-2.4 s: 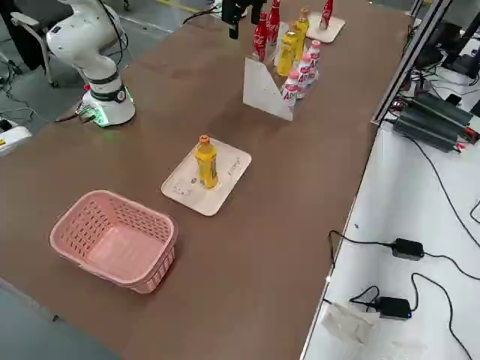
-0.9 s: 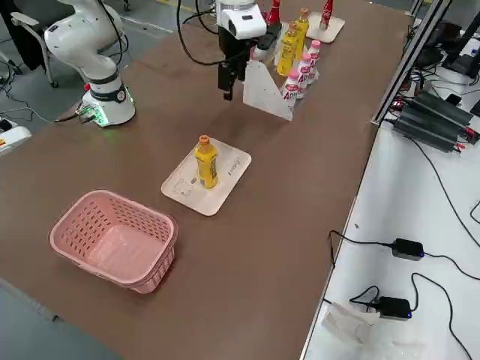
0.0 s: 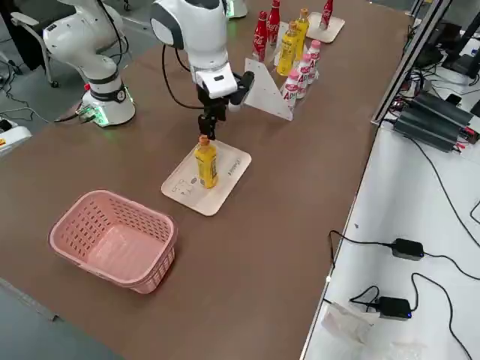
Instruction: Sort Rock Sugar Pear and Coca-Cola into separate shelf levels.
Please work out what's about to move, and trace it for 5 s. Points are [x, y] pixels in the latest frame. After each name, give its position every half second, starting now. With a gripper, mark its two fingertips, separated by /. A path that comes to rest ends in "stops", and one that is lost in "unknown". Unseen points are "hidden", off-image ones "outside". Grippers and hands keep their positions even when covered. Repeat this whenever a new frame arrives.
yellow pear drink bottle: [206, 163] [206, 163] [206, 163] [206, 163] [206, 163] [207, 162] [207, 162] [211, 152] [216, 140] [230, 106] [247, 67]
red Coca-Cola bottle: [327, 12] [327, 12] [327, 12] [327, 12] [327, 10] [329, 6] [330, 2] hidden hidden hidden [289, 4]
robot's left gripper: outside [341, 1]/outside [339, 3]/outside [338, 5]/[338, 2] [339, 4]/[339, 2] [340, 1]/outside outside outside outside outside outside
robot's right gripper: [213, 138]/[223, 121] [207, 147]/[217, 129] [206, 151]/[215, 134] [204, 154]/[213, 136] [202, 153]/[211, 136] [203, 152]/[210, 140] [205, 150]/[209, 143] [206, 150]/[210, 142] [216, 130]/[220, 123] [233, 84]/[236, 77] [252, 43]/[255, 37]

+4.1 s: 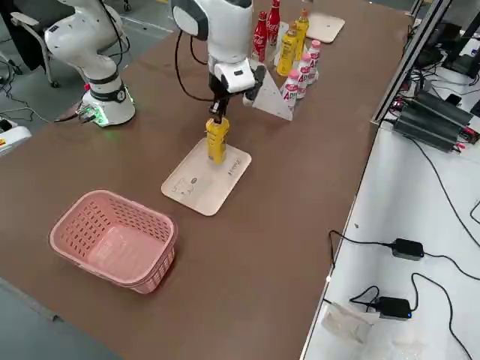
yellow pear drink bottle: [217, 138] [234, 99] [251, 59] [259, 40] [271, 36] [277, 36] [278, 40] [278, 44] [278, 48] [278, 53] [278, 58]
red Coca-Cola bottle: hidden hidden [289, 4] [285, 10] [287, 12] stops
robot's left gripper: outside outside outside outside outside [296, 1]/outside [297, 2]/outside outside outside outside outside
robot's right gripper: [218, 125]/[222, 117] [236, 75]/[239, 68] [255, 36]/[258, 30] [263, 17]/[266, 12] [276, 15]/[279, 10] [283, 10]/[285, 4] [283, 17]/[285, 12] [282, 17]/[284, 12] [280, 27]/[283, 22] [279, 32]/[282, 27] [279, 44]/[281, 39]

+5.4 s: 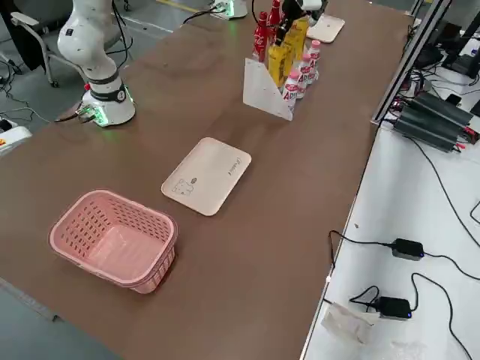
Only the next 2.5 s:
robot's right gripper: [279, 44]/[283, 38] [278, 44]/[286, 33] [285, 43]/[296, 27] [288, 77]/[295, 56] [276, 75]/[284, 56] [239, 25]/[254, 10]

